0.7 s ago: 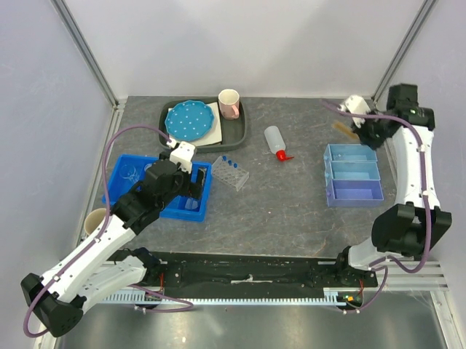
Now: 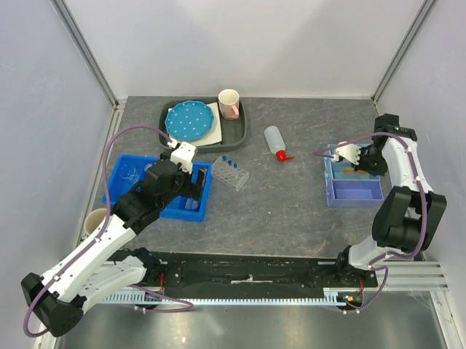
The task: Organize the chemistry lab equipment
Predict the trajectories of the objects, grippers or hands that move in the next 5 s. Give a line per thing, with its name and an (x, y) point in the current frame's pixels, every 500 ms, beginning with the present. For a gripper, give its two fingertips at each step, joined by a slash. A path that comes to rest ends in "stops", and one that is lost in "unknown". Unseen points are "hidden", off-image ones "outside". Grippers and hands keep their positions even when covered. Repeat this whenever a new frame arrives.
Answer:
wash bottle with red cap: (277, 143) (277, 143) (277, 143) (277, 143) (277, 143) (283, 145) (322, 147) (359, 189) (357, 191) stops
robot's right gripper: (372, 174)/(372, 174) (361, 173)/(362, 163) (310, 148)/(319, 128) (275, 143)/(292, 137) (270, 143)/(287, 139) (277, 144)/(285, 140) (317, 148)/(324, 138) (374, 192)/(376, 181) (366, 191)/(366, 180) (350, 197)/(349, 175) (337, 167)/(351, 142)

